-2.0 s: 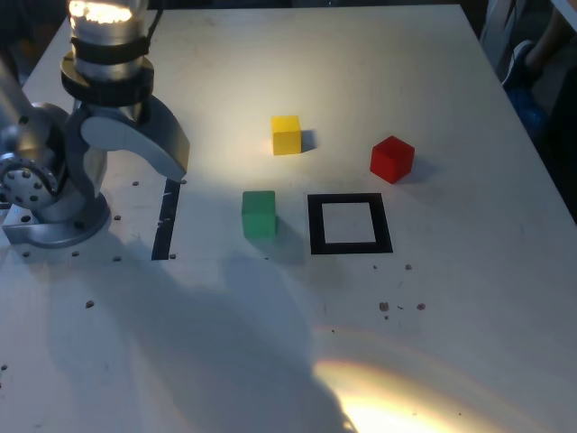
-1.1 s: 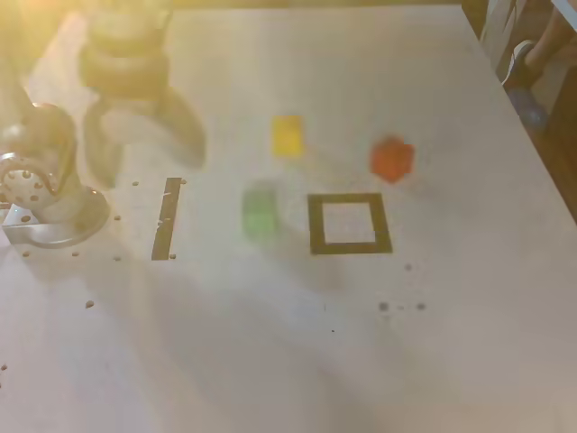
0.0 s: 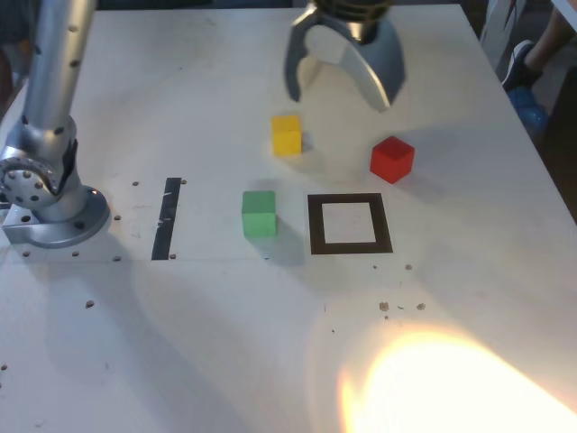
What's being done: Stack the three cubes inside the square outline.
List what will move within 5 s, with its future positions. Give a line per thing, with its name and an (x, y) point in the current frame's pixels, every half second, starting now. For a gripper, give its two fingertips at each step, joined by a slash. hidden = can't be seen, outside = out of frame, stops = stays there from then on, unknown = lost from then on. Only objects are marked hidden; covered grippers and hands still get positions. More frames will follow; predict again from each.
red cube: (392, 160) (392, 160) (391, 160) (390, 160) (389, 160) (368, 147) (333, 186) (347, 198) (347, 208) stops
gripper: (387, 128)/(318, 91) (415, 141)/(358, 97) (401, 175)/(352, 136) (401, 184)/(361, 153) (394, 177)/(371, 161) (379, 161)/(360, 151) (342, 202)/(320, 194) (354, 209)/(332, 206) (376, 221)/(329, 213) (393, 220)/(325, 208) (331, 113)/(261, 109)

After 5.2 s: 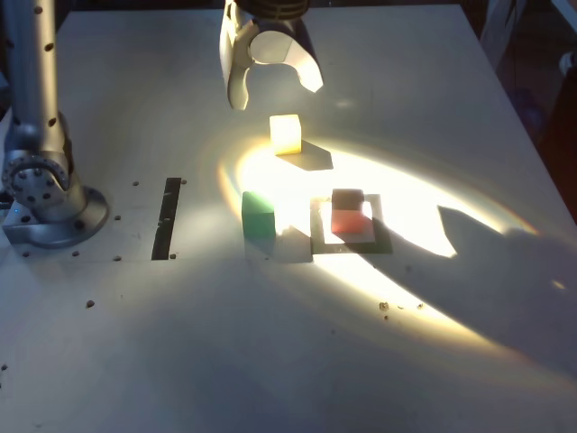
yellow cube: (286, 134) (286, 134) (286, 134) (287, 128) (300, 111) (335, 144) (338, 163) (340, 179) (343, 186) stops
gripper: (307, 100)/(242, 96) (307, 127)/(252, 119) (305, 142)/(267, 137) (291, 148)/(270, 146) (301, 120)/(284, 119) (334, 162)/(315, 159) (335, 178)/(317, 174) (345, 194)/(323, 189) (379, 208)/(322, 193) (386, 189)/(316, 170) (284, 185)/(211, 165)

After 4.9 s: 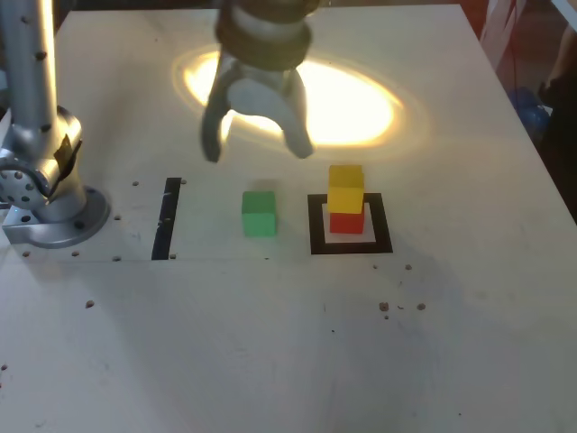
green cube: (259, 214) (259, 214) (259, 214) (259, 214) (258, 200) (273, 153) (304, 120) (318, 134) (332, 149) (344, 159) (345, 164)
gripper: (297, 169)/(222, 150) (283, 222)/(213, 206) (281, 233)/(235, 222) (259, 221)/(240, 217) (257, 218)/(243, 215) (265, 145)/(251, 142) (324, 121)/(310, 120) (330, 141)/(316, 139) (335, 155)/(321, 152) (355, 165)/(329, 159) (394, 180)/(324, 163)

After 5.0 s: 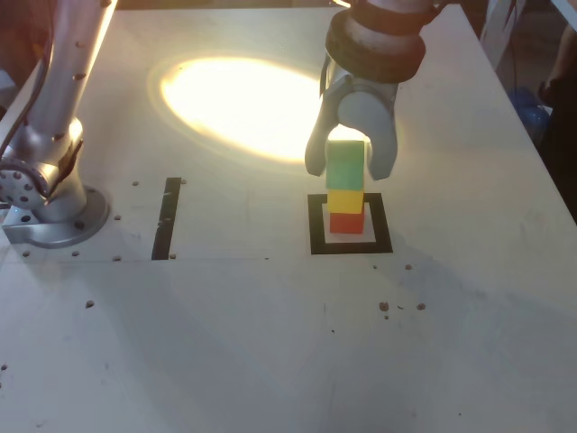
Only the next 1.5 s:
gripper: (393, 180)/(325, 163) (370, 136)/(283, 119) (282, 159)/(198, 146) (191, 211)/(113, 192)

